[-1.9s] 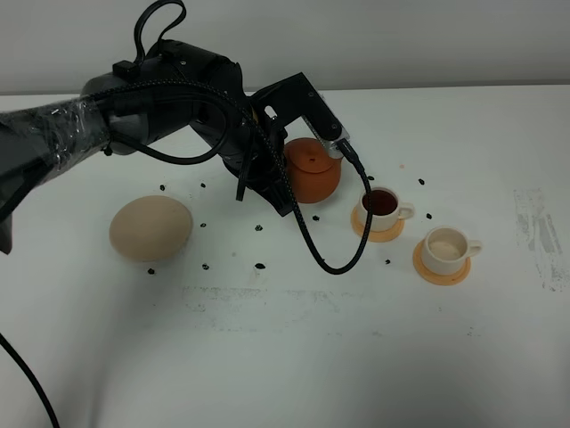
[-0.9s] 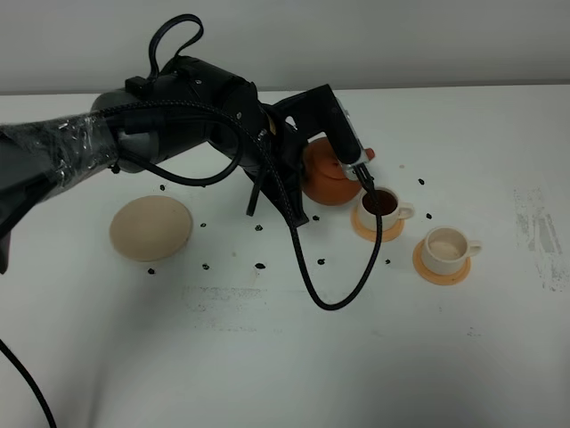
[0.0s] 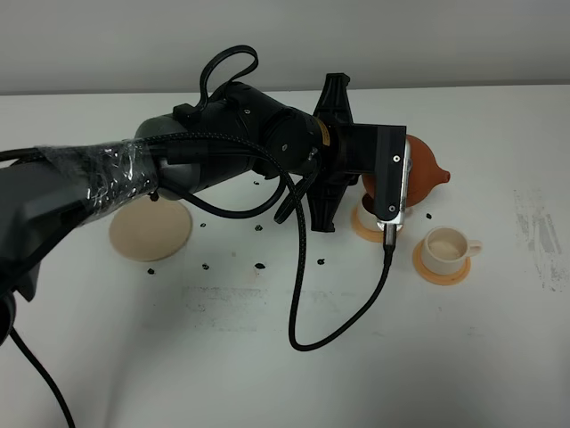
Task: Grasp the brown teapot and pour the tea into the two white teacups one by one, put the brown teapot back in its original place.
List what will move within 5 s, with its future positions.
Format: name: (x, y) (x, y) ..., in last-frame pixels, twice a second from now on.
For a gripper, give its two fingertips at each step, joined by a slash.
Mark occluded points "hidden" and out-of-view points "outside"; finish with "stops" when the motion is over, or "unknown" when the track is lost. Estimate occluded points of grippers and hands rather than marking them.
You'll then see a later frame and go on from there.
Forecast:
brown teapot: (401, 170) (411, 176) (416, 181) (415, 184) (413, 187) (413, 191) (417, 196) (423, 189) stops
black robot gripper: (354, 163)/(353, 173) (367, 163)/(364, 172) (376, 163)/(372, 172) (379, 163)/(374, 171) (381, 162)/(376, 170) (385, 164)/(379, 171) (390, 166)/(384, 173) (399, 159)/(392, 165) (401, 156)/(394, 162) stops

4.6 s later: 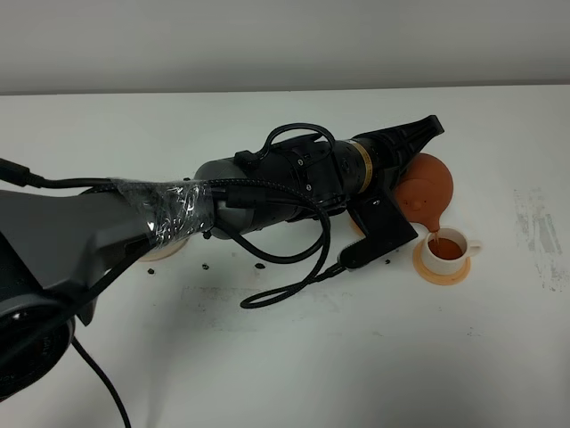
brown teapot: (421, 187) (424, 188) (427, 188) (427, 188) (427, 188) (429, 188) (431, 189) (425, 185) (416, 178) (401, 194) (378, 213)
black robot gripper: (400, 156)/(393, 161) (403, 156)/(396, 162) (406, 157)/(399, 162) (406, 157)/(399, 162) (406, 157)/(399, 162) (407, 157)/(400, 163) (411, 158)/(403, 163) (401, 156)/(394, 162) (386, 152)/(380, 159) (364, 177)/(360, 186) (333, 210)/(333, 220)

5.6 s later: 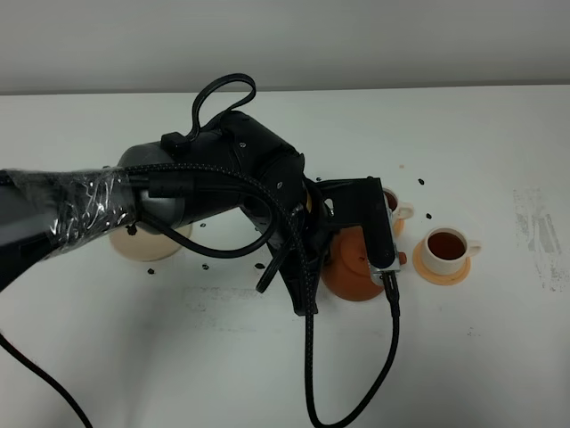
brown teapot: (357, 264) (338, 282) (331, 280) (300, 223) (201, 199) (146, 212) (128, 213) (133, 215) (139, 218) stops
black robot gripper: (312, 267)/(313, 277) (296, 289)/(297, 298) (289, 289)/(292, 298) (257, 237)/(262, 246) (168, 222)/(176, 228) (115, 240)/(124, 246) (98, 242)/(107, 247) (104, 245)/(113, 250) (110, 247)/(118, 252) (104, 231)/(116, 243) (94, 207)/(110, 230)

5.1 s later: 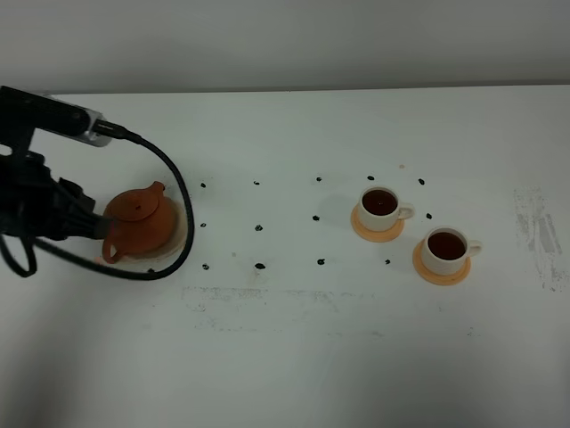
black robot gripper: (93, 203)/(110, 227) (23, 206)/(27, 252) outside outside outside outside outside outside outside outside outside

